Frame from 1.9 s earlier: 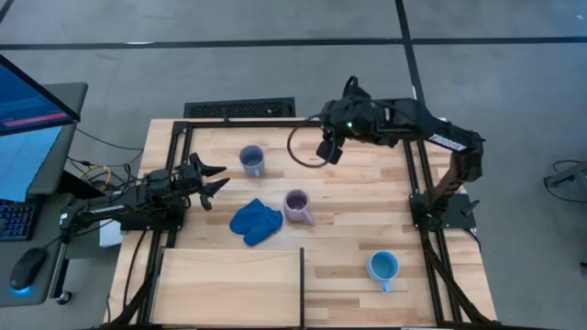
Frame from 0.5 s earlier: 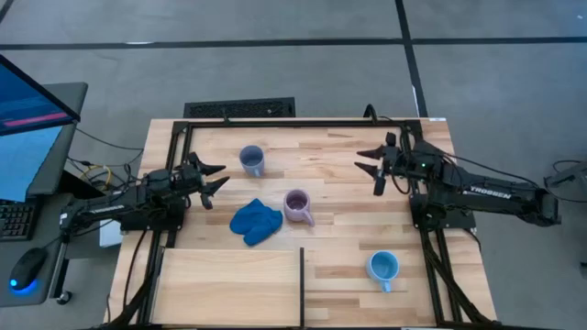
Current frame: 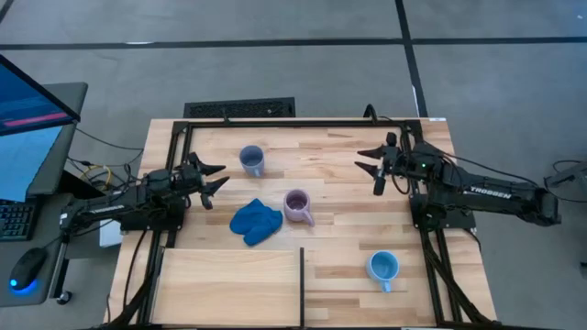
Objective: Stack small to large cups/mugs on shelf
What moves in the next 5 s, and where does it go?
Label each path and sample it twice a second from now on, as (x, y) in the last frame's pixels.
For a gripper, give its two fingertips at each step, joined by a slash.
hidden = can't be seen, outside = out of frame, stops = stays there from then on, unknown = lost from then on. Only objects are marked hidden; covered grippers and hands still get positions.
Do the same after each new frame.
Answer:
robot's left gripper: (226, 167)/(229, 177) (225, 165)/(227, 175) (227, 167)/(229, 178) (229, 161)/(232, 171) (254, 165)/(256, 177) (275, 173)/(279, 184) (288, 183)/(291, 193) (290, 187)/(294, 197) (288, 187)/(292, 196) (288, 188)/(292, 198) (290, 192)/(292, 197)

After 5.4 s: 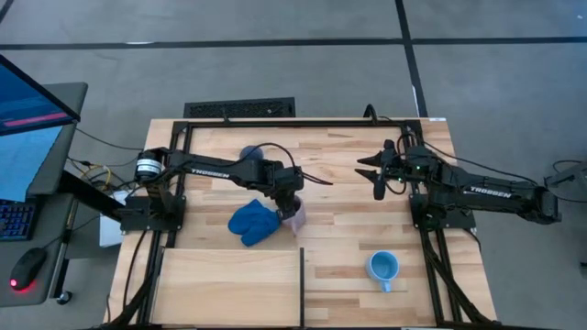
lavender mug: (293, 212) (292, 210) (285, 194) (261, 197) (235, 224) (215, 249) (195, 269) (185, 282) stops
robot's left gripper: (291, 195)/(291, 195) (290, 191)/(290, 191) (284, 171)/(285, 171) (250, 171)/(251, 172) (226, 198)/(227, 199) (215, 225)/(215, 226) (188, 245)/(188, 246) (179, 260)/(179, 261) stops

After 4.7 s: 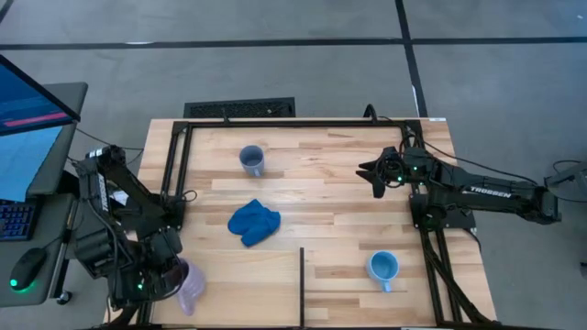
robot's left gripper: (178, 260)/(178, 263) (178, 259)/(179, 262) (178, 259)/(179, 262) (178, 260)/(179, 263) (177, 257)/(179, 266) (185, 251)/(186, 260) stops

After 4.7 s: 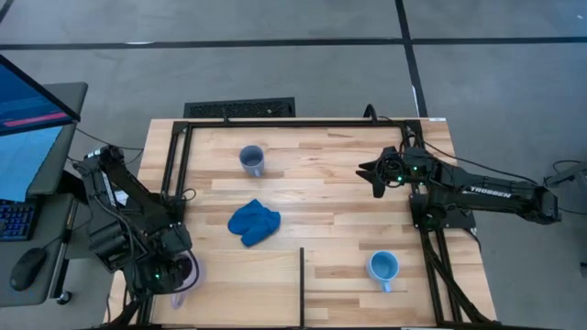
robot's left gripper: (183, 250)/(186, 263) (184, 247)/(185, 264) (195, 189)/(197, 208) (180, 139)/(185, 155) (190, 156)/(193, 174) (193, 158)/(194, 176) (215, 148)/(218, 164) (235, 131)/(238, 144) (237, 136)/(241, 145) (241, 139)/(246, 148) (247, 141)/(251, 151)
robot's right gripper: (355, 172)/(359, 166) (355, 172)/(359, 166) (355, 172)/(359, 166) (355, 173)/(358, 166) (350, 176)/(354, 169) (345, 174)/(347, 166) (344, 183)/(345, 175) (337, 194)/(337, 185) (329, 195)/(329, 186) stops

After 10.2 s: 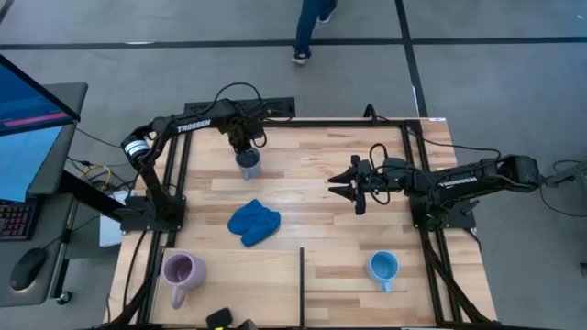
gray-blue mug: (249, 162) (249, 162) (248, 163) (247, 166) (246, 169) (245, 198) (239, 238) (233, 270) (230, 278) stops
robot's left gripper: (244, 149)/(244, 149) (246, 148)/(246, 148) (244, 145)/(244, 145) (238, 139)/(238, 139) (236, 145)/(236, 145) (235, 184)/(235, 184) (229, 217)/(229, 217) (223, 249)/(223, 249) (219, 258)/(219, 258) stops
robot's right gripper: (329, 189)/(328, 180) (329, 189)/(328, 180) (329, 189)/(328, 180) (329, 190)/(329, 182) (329, 190)/(329, 182) (329, 197)/(329, 189) stops

